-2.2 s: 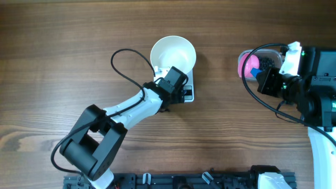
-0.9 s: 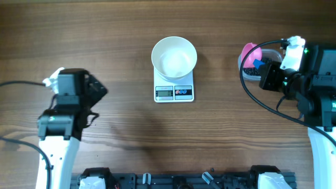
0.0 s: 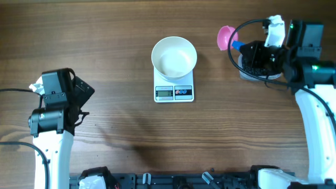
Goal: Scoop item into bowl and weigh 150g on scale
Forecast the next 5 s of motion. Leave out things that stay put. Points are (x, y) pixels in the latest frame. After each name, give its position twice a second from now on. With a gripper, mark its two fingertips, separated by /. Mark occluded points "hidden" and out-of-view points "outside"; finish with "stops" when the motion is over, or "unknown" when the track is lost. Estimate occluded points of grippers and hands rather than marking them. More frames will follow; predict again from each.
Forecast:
pink scoop with blue handle: (229, 40) (230, 29) (231, 15) (230, 11) (229, 6) hidden hidden hidden hidden (276, 1) (273, 1)
robot's right gripper: (242, 48)/(243, 48) (241, 37)/(242, 37) (241, 25)/(242, 25) (241, 23)/(242, 24) (240, 16)/(241, 17) (244, 7)/(245, 7) outside outside (273, 6)/(274, 6) (277, 8)/(278, 9) (278, 11)/(279, 11)

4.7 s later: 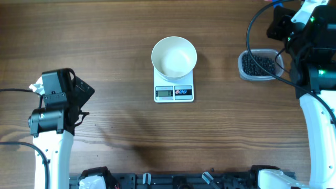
pink scoop with blue handle: (276, 1) (272, 1) (267, 1) (264, 8) (259, 12) (256, 21) (260, 34) (261, 40) (260, 42) stops
robot's left gripper: (62, 109)/(82, 87) (62, 109)/(82, 87) (64, 95)/(83, 73) (94, 77)/(118, 71) (132, 84)/(154, 90) (141, 95)/(164, 103) (137, 103)/(162, 108) (136, 104)/(162, 109) (134, 95)/(161, 102) (142, 93)/(168, 102) (140, 89)/(166, 98)
robot's right gripper: (278, 9)/(280, 10) (274, 12)/(275, 12) (272, 13)/(273, 13) (268, 19)/(270, 20) (263, 25)/(264, 26) (260, 34)/(262, 34) (268, 47)/(270, 48) (267, 51)/(268, 51) stops

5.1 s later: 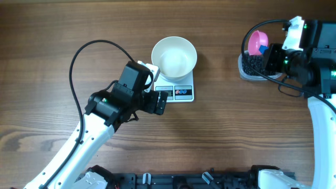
pink scoop with blue handle: (259, 44) (266, 45) (285, 51) (283, 52) (279, 54) (275, 57) (269, 62) (266, 63) (265, 64) (264, 66) (262, 65)
robot's right gripper: (266, 53)/(268, 53) (272, 54)/(274, 54) (286, 62)/(288, 63) (287, 60)/(289, 60) (289, 57)/(291, 57) (282, 62)/(283, 62) (277, 65)/(279, 65) (271, 67)/(272, 67) (269, 67)/(270, 67) (272, 72)/(273, 72) (268, 72)/(268, 72)

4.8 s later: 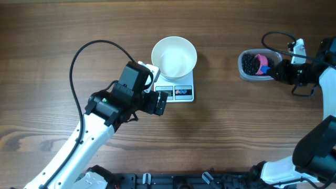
pink scoop with blue handle: (262, 66) (262, 65) (262, 66) (261, 65) (261, 65) (261, 64) (261, 64) (261, 64) (262, 63) (264, 62) (271, 62)
robot's right gripper: (268, 72)/(269, 72) (269, 72)/(269, 72) (270, 72)/(271, 73) (270, 71)/(271, 71) (271, 69)/(271, 70) (271, 69)/(271, 70) (270, 69)/(271, 70) (270, 69)/(271, 69) (271, 68)/(272, 69) (276, 68)/(277, 69) (285, 71)/(285, 72)

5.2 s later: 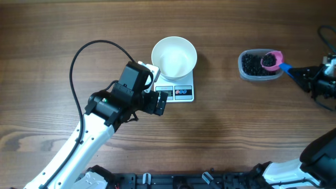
pink scoop with blue handle: (275, 62) (253, 55) (232, 47) (211, 39) (187, 44) (180, 43) (181, 41) (182, 38) (180, 37) (182, 31) (201, 26)
robot's right gripper: (290, 71)/(290, 71) (289, 67)/(289, 68) (270, 55)/(269, 56) (229, 47)/(228, 48) (199, 51)/(199, 51) (195, 50)/(196, 50) (193, 51)/(194, 50) (195, 48)/(196, 47) (191, 49)/(192, 48) (192, 47)/(193, 46) (212, 31)/(214, 30)

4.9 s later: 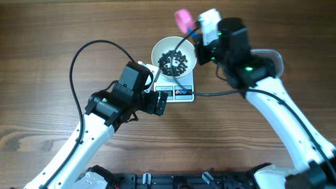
pink scoop with blue handle: (186, 23) (260, 38) (280, 53) (266, 60) (261, 63) (260, 63) (256, 63) (258, 62) (263, 62) (258, 56) (251, 48)
robot's right gripper: (199, 35)/(200, 35) (266, 50)/(268, 50) (282, 62)/(283, 62) (271, 66)/(272, 66) (264, 67)/(265, 68) (259, 70)/(260, 70) (262, 68)/(263, 69) (266, 68)/(267, 68) (275, 69)/(275, 70) (283, 66)/(283, 66) (280, 60)/(280, 60)

